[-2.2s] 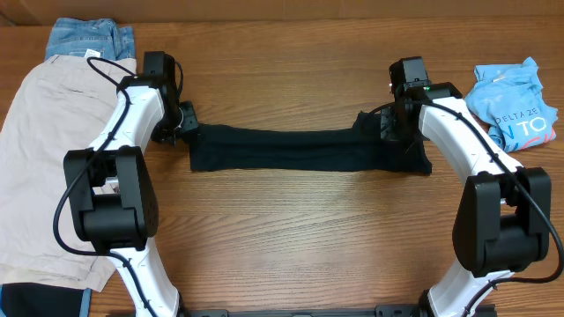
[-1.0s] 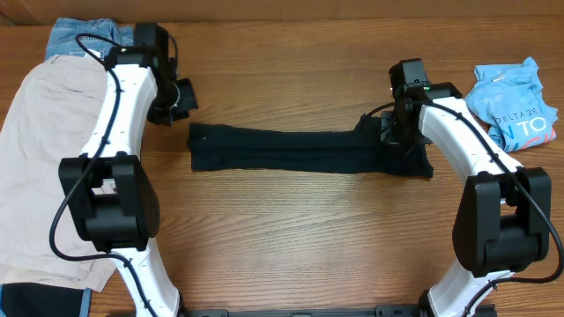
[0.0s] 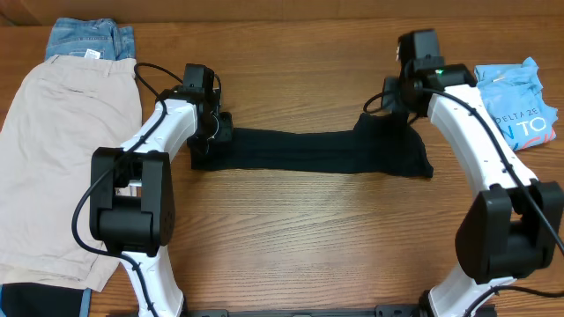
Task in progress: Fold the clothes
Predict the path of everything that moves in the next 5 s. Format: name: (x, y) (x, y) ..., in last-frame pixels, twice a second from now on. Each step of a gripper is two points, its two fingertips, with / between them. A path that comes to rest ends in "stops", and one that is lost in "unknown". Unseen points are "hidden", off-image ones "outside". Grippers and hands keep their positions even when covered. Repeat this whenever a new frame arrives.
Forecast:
black garment: (315, 151) (315, 151) (315, 151) (315, 151) (315, 151) (315, 151) (315, 151) (318, 150) (326, 139) (328, 137) (322, 142)
robot's right gripper: (389, 98)/(408, 100) (384, 100)/(401, 101) (385, 119)/(399, 120) (393, 129)/(394, 129) (394, 119)/(394, 119) (377, 103)/(388, 104) (361, 118)/(372, 118) (365, 124)/(365, 124) (379, 50)/(379, 50) (393, 79)/(393, 79) (392, 101)/(393, 101)

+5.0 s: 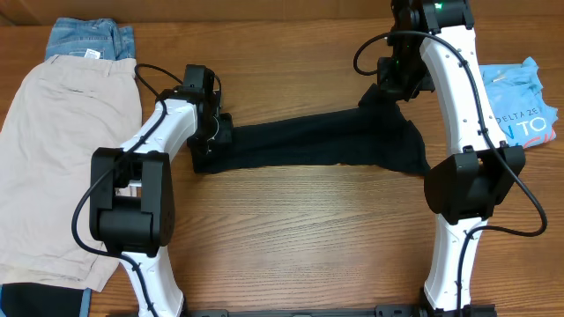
black garment: (322, 142) (322, 142) (316, 145) (313, 147) (311, 155) stops
robot's left gripper: (219, 142)/(223, 141) (219, 143)/(222, 142) (217, 144)/(220, 143) (217, 144)/(221, 143) (217, 144)/(221, 143) (217, 144)/(221, 143) (217, 144)/(221, 143) (215, 145)/(222, 144) (214, 145)/(223, 144) (214, 146)/(223, 144) (197, 148)/(215, 144)
robot's right gripper: (392, 101)/(393, 101) (391, 101)/(391, 101) (401, 129)/(401, 129) (393, 158)/(394, 158) (396, 177)/(396, 177) (381, 130)/(381, 130) (384, 125)/(389, 125) (388, 127)/(393, 127) (371, 134)/(375, 135) (367, 145)/(378, 146) (369, 143)/(384, 145)

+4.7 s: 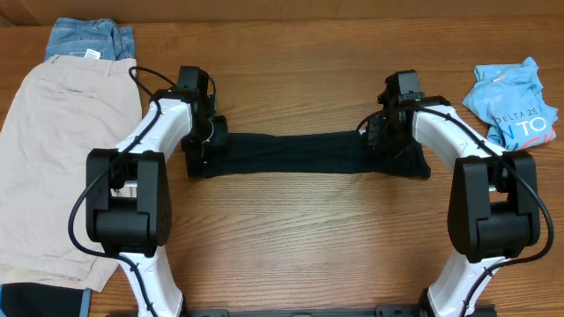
black garment: (310, 153) (311, 154) (313, 154) (318, 158) (256, 151) (261, 152) (272, 154) (272, 154) (271, 153) (271, 153) (300, 150)
robot's left gripper: (213, 147)/(218, 146) (174, 144)/(209, 134) (181, 168)/(215, 156) (211, 157)/(211, 157) (144, 128)/(144, 128) (204, 126)/(205, 126) (225, 137)/(236, 137) (221, 137)/(246, 136) (162, 136)/(185, 126) stops
robot's right gripper: (369, 144)/(384, 145) (370, 143)/(385, 145) (371, 145)/(386, 147) (378, 151)/(395, 153) (393, 107)/(417, 111) (396, 112)/(420, 116) (396, 119)/(422, 123) (377, 139)/(407, 143) (344, 158)/(370, 164) (322, 167)/(341, 173) (350, 159)/(350, 159)

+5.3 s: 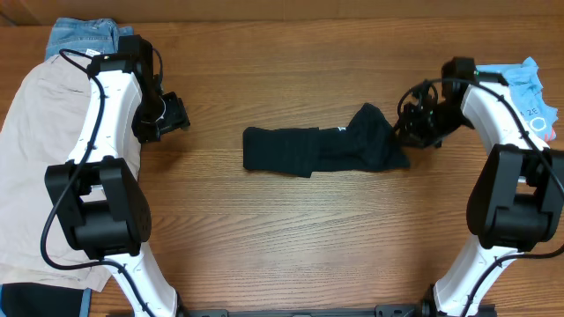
black garment: (329, 147) (329, 148) (329, 148) (332, 147) (335, 147) (333, 147) (299, 151) (291, 157) (292, 157) (291, 157) (287, 155)
robot's right gripper: (386, 140)/(391, 143) (306, 128)/(313, 127) (357, 120)/(386, 120) (385, 141)/(410, 146) (382, 152)/(382, 152) (394, 132)/(394, 132) (288, 146)/(291, 144) (258, 156)/(266, 150) (266, 148)/(287, 137) (299, 138)/(324, 129) (289, 152)/(291, 151)

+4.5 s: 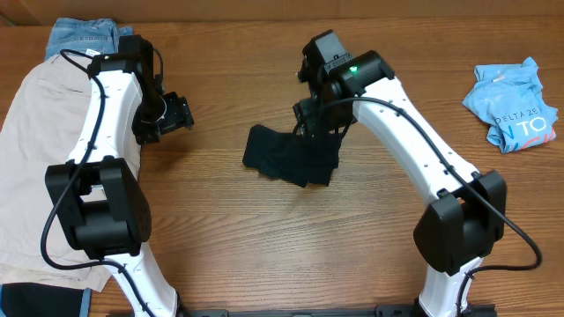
black garment: (292, 157) (288, 155) (283, 153) (277, 151) (275, 153) (277, 151) (279, 150) (279, 150) (275, 150) (269, 148) (267, 148)
robot's right gripper: (300, 135)/(326, 126) (289, 155)/(293, 153) (282, 129)/(284, 128) (255, 138)/(258, 135) (244, 168)/(257, 155) (255, 121)/(279, 105) (295, 127)/(314, 123) (302, 133)/(304, 133) (275, 120)/(280, 119) (253, 122)/(262, 118) (257, 138)/(270, 133)

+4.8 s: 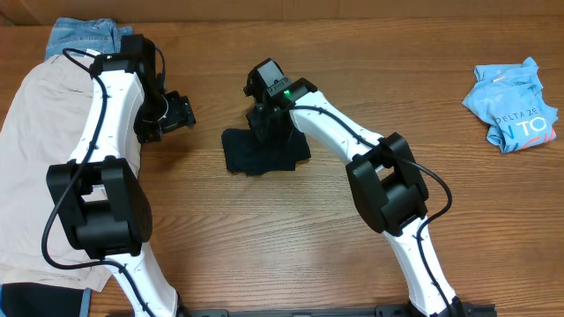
black garment: (266, 147) (268, 150) (270, 153) (271, 154) (270, 155) (259, 163) (257, 172) (264, 176) (264, 176) (264, 176) (264, 170)
robot's left gripper: (161, 139)/(191, 126) (168, 137)/(198, 124) (204, 129)/(233, 121) (208, 153)/(234, 145) stops
robot's right gripper: (255, 134)/(266, 129) (261, 130)/(273, 124) (263, 128)/(283, 117) (266, 131)/(285, 120) (278, 136)/(278, 136) (252, 148)/(253, 147) (242, 154)/(244, 150) (259, 151)/(265, 143) (266, 167)/(276, 153) (259, 166)/(264, 159) (250, 132)/(250, 132)

